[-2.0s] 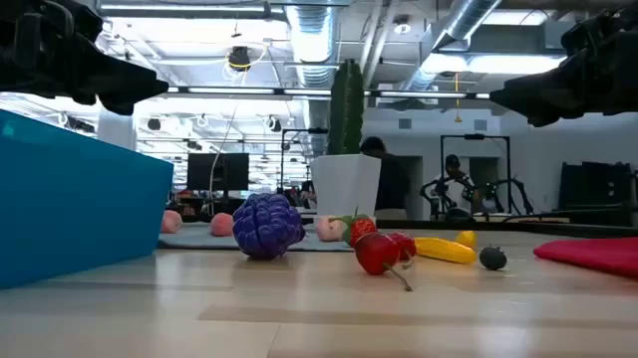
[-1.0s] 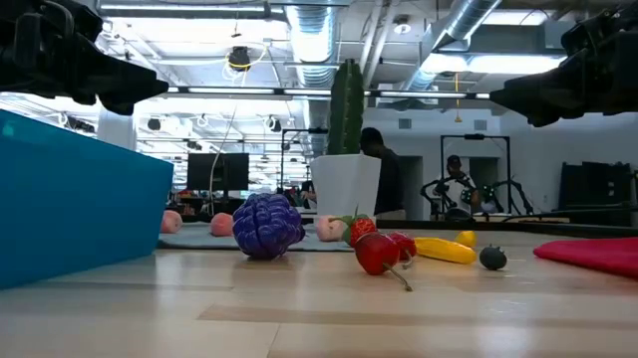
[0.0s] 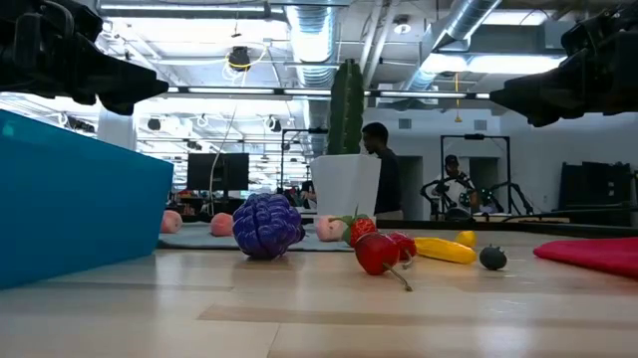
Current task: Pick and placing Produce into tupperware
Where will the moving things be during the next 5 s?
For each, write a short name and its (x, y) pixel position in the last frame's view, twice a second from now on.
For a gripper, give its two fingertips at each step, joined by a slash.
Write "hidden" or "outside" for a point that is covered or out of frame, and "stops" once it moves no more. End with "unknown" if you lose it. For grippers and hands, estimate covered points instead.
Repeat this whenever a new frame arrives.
robot's right gripper: (504, 88)/(489, 100) (504, 95)/(490, 94) (507, 68)/(491, 79) (508, 56)/(492, 68) stops

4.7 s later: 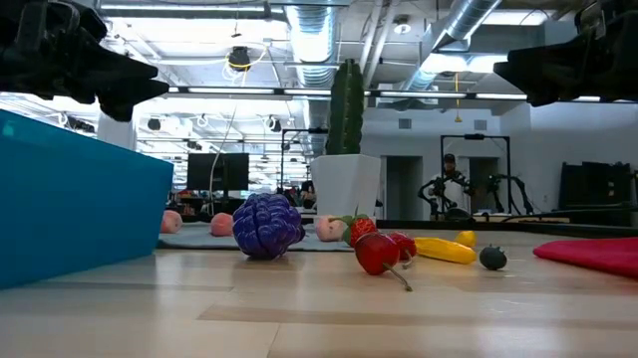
robot's right gripper: (507, 58)/(492, 70) (509, 51)/(492, 74) (496, 58)/(487, 85) (490, 79)/(486, 105) (502, 26)/(485, 58) (451, 72)/(440, 95) (476, 165)/(456, 166) (488, 221)/(460, 211) (481, 239)/(445, 224) (469, 238)/(442, 229) (459, 236)/(442, 230)

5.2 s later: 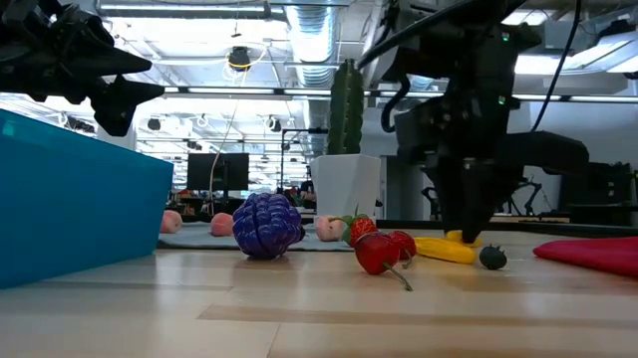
yellow toy banana: (464, 240) (467, 240) (449, 229) (342, 135) (258, 15) hidden hidden hidden hidden hidden hidden
robot's right gripper: (468, 244)/(450, 238) (461, 243)/(455, 241) (436, 227)/(432, 226) (324, 119)/(322, 120) outside (139, 16)/(139, 20) (59, 99)/(62, 101) (43, 139)/(49, 141) (51, 112)/(66, 122) outside outside

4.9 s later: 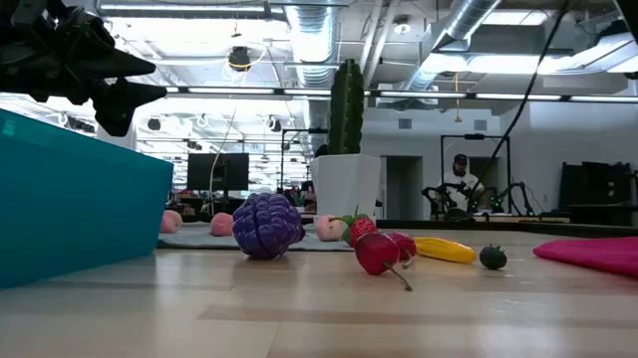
pink toy peach: (222, 225) (222, 225) (222, 225) (222, 225) (222, 225) (222, 225) (222, 225) (222, 225) (222, 225) (222, 209) (221, 168)
robot's left gripper: (165, 93)/(155, 74) (166, 90)/(155, 71) (165, 89)/(154, 68) (168, 92)/(160, 73) (176, 97)/(170, 81) (208, 111)/(208, 103) (231, 152)/(235, 146) (226, 207)/(229, 205) (223, 221)/(225, 220) (222, 228)/(224, 227) (235, 220)/(235, 219)
robot's right gripper: outside outside outside outside (508, 4)/(491, 22) (537, 33)/(516, 51) (579, 33)/(549, 54) (608, 22)/(571, 47) (606, 18)/(568, 43) stops

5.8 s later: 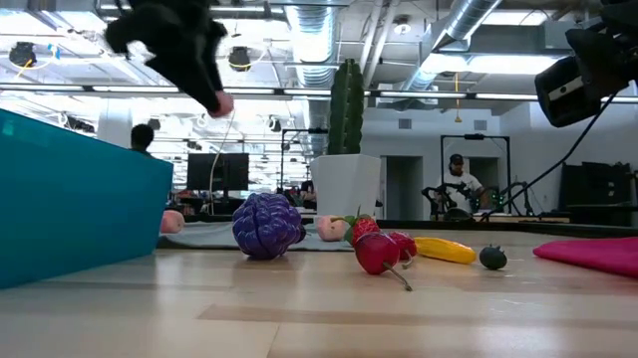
pink toy peach: (220, 103) (196, 58) (171, 12) hidden hidden hidden hidden hidden hidden hidden hidden
robot's left gripper: (220, 102)/(214, 106) (209, 6)/(206, 20) outside (63, 71)/(50, 55) (26, 151)/(11, 136) (20, 169)/(3, 155) (69, 164)/(56, 148) (87, 156)/(64, 135) (119, 10)/outside (120, 26)/outside (150, 30)/(127, 2)
robot's right gripper: (604, 15)/(566, 40) (587, 24)/(554, 48) (587, 24)/(555, 48) (587, 24)/(555, 48) (583, 26)/(551, 50) (550, 41)/(526, 61) (551, 41)/(526, 62) (552, 30)/(523, 57) (479, 13)/(461, 40) (405, 60)/(398, 80) (357, 108)/(356, 122)

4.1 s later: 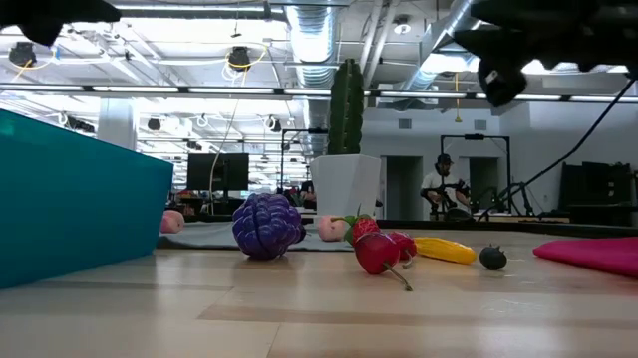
red toy strawberry: (364, 232) (364, 232) (364, 232) (364, 232) (363, 232) (361, 232) (356, 227) (328, 185) (284, 85) (265, 19) (256, 23)
robot's left gripper: (120, 14)/outside (120, 21)/outside (156, 56)/(137, 32) (162, 74)/(143, 54) (167, 90)/(157, 76) (165, 98)/(156, 82) (164, 102)/(155, 87) (165, 103)/(156, 88) (165, 105)/(159, 91) stops
robot's right gripper: (467, 12)/(450, 39) (392, 54)/(386, 73) (365, 131)/(365, 144) (391, 142)/(391, 156) (374, 185)/(377, 193) (347, 237)/(351, 235) (344, 231)/(347, 231) (309, 190)/(312, 200) (256, 35)/(259, 81) (252, 8)/(257, 53) (233, 20)/(229, 52)

